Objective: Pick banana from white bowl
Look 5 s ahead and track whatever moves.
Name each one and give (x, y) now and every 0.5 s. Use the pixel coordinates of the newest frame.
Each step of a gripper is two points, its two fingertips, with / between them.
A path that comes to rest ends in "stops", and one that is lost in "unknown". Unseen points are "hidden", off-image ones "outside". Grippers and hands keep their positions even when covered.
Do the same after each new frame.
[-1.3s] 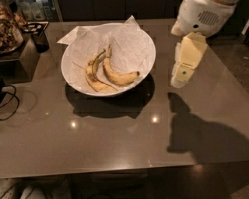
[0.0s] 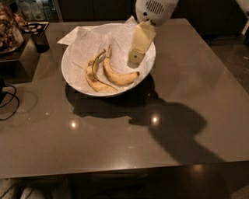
robot gripper: (133, 66)/(135, 43) (125, 66)/(130, 45) (118, 65)/(125, 48) (111, 68)/(122, 52) (110, 73)/(121, 58) (109, 76)/(120, 63) (109, 78)/(119, 67) (111, 80)/(122, 69) (112, 82)/(122, 71) stops

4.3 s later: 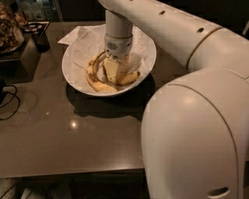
yellow banana with dark tip: (118, 71) (118, 70) (118, 70) (118, 68) (117, 65) (118, 62) (119, 59) (119, 55) (121, 52) (122, 50) (121, 48)
brown-spotted banana: (98, 75) (98, 75) (98, 75) (98, 75) (97, 75) (99, 76) (100, 76) (104, 76) (109, 76) (113, 76) (114, 76)
white bowl: (109, 60) (109, 60) (109, 60) (109, 60) (109, 60) (109, 60) (109, 60) (112, 59) (115, 59) (117, 58) (117, 58)
crumpled white paper liner: (109, 57) (109, 57) (109, 58) (109, 58) (109, 58) (110, 57) (111, 57) (116, 57) (120, 58) (124, 58) (125, 59)
robot gripper: (112, 83)/(123, 72) (113, 83)/(122, 72) (114, 82)/(121, 73) (114, 81)/(120, 72) (113, 79)/(119, 70) (114, 75)/(120, 66) (115, 73)/(121, 64) (116, 70)/(122, 61) (118, 69)/(124, 59) (120, 68)/(125, 58) (119, 66)/(124, 57)

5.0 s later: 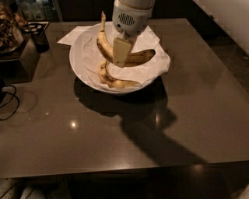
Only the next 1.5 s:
yellow banana with dark tip: (121, 48) (124, 53) (129, 57) (133, 62)
robot gripper: (119, 66)/(124, 57) (121, 71)/(127, 62) (124, 76)/(130, 66) (127, 81)/(133, 71)

